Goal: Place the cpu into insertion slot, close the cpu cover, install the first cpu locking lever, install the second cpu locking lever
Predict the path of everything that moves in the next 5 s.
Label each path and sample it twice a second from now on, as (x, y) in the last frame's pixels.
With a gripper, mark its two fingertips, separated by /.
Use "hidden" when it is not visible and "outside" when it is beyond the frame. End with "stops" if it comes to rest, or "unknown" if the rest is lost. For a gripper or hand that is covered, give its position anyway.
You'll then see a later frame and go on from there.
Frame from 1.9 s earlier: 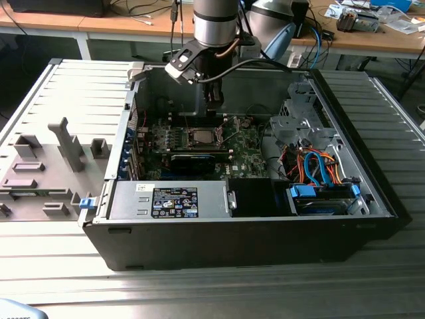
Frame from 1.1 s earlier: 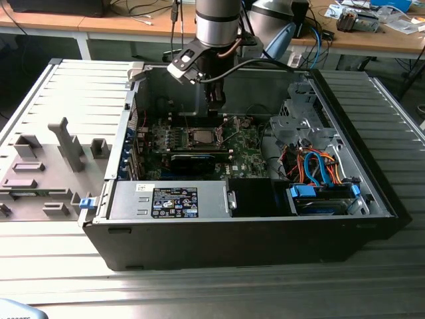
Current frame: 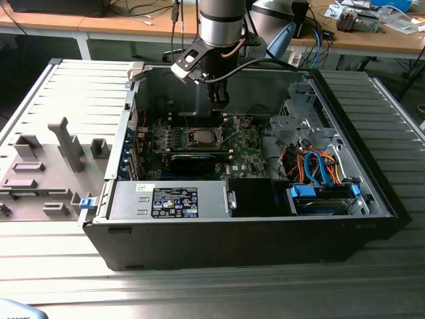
gripper: (214, 118)/(214, 117) (216, 118)/(216, 117) (217, 118)/(217, 117) (217, 117)/(217, 117) (217, 116)/(217, 116) (218, 116)/(218, 116) (219, 116)/(219, 116) (221, 116)/(221, 116) stops

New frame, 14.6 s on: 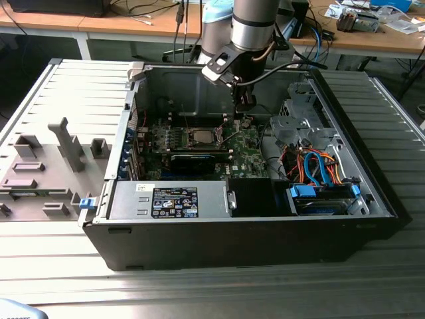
gripper: (237, 119)/(237, 119) (238, 119)/(238, 119) (239, 120)/(239, 119) (240, 120)/(240, 120) (241, 120)/(241, 120) (242, 120)/(242, 120) (243, 120)/(243, 120) (244, 121)/(244, 121) (245, 121)/(245, 121) (247, 123)/(247, 123) (246, 126)/(246, 126)

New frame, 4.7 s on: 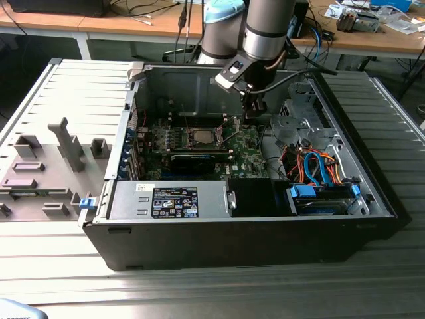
metal CPU cover frame: (228, 130) (228, 129) (228, 129) (227, 129) (227, 129) (226, 129) (225, 129) (224, 128) (223, 128) stops
gripper: (247, 124)/(247, 124) (246, 127)/(246, 127) (243, 129)/(243, 129) (242, 129)/(242, 128) (242, 128)/(242, 128) (241, 128)/(241, 127) (239, 128)/(239, 127) (236, 128)/(236, 127) (234, 128)/(234, 127) (232, 128)/(232, 127) (230, 128)/(230, 127)

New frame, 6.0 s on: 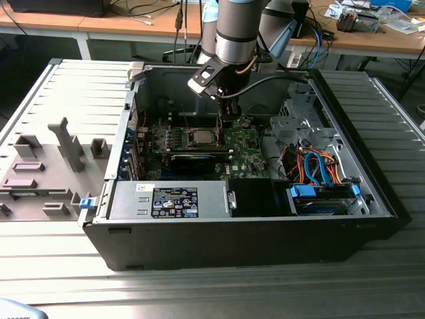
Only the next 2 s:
metal CPU cover frame: (217, 128) (213, 130) (210, 132) (206, 134) (204, 136)

